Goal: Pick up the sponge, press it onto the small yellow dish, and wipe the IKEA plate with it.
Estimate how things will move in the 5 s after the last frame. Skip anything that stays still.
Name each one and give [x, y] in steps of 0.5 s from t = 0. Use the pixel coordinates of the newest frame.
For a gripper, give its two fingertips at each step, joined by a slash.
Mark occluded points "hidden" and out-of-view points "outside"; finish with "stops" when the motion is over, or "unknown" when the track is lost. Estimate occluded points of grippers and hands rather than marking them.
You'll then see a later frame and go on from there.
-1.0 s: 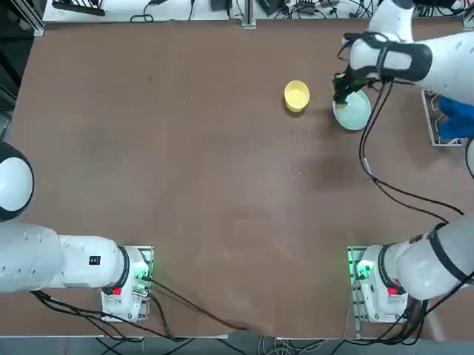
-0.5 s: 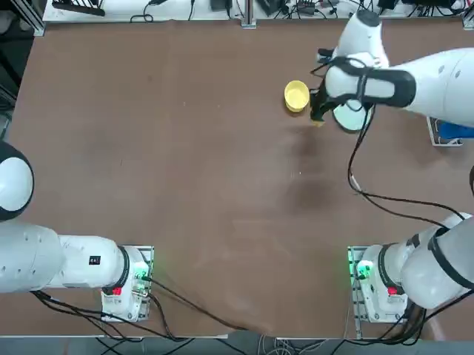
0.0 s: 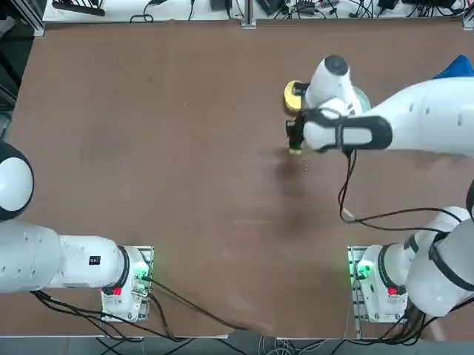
green and yellow sponge: [295, 141] [290, 159] [291, 167] [293, 167] [295, 165] stops
right gripper: [290, 143]/[301, 144] [285, 163]/[296, 163] [286, 172]/[297, 172] [288, 172]/[299, 172] [286, 167]/[303, 167] [283, 160]/[306, 162] [286, 138]/[309, 141] [302, 107]/[323, 111] [329, 69]/[352, 72] [365, 34]/[389, 37] [388, 18]/[413, 21]

